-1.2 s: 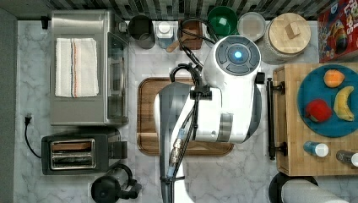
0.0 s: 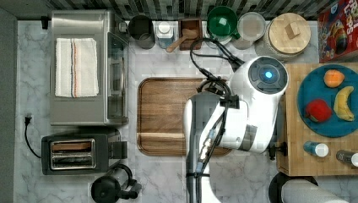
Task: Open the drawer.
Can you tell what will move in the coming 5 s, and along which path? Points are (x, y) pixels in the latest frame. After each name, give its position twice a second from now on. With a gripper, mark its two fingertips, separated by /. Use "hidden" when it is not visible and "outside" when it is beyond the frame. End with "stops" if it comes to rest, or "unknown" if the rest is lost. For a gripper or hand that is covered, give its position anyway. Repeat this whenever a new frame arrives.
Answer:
wooden drawer with black handle: (320, 120) (320, 120) (320, 120) (320, 120) (320, 120) (320, 120) (320, 120) (320, 120) (319, 120) (315, 120) (291, 120)
gripper: (241, 107)/(217, 93) (260, 114)/(234, 106) (280, 115)/(253, 110) (292, 117)/(266, 113) (289, 112)/(264, 109) (279, 116)/(255, 113) (279, 116)/(256, 112) (276, 111)/(254, 109) (276, 111)/(253, 108) (271, 111)/(248, 106) (246, 110)/(224, 105)

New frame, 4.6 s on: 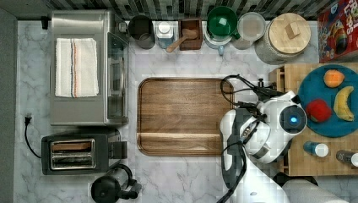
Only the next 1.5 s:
wooden drawer with black handle: (313, 120) (286, 120) (268, 121) (262, 121)
gripper: (267, 111)/(245, 105) (240, 110)/(218, 105) (215, 112)/(193, 109) (215, 113)/(194, 108)

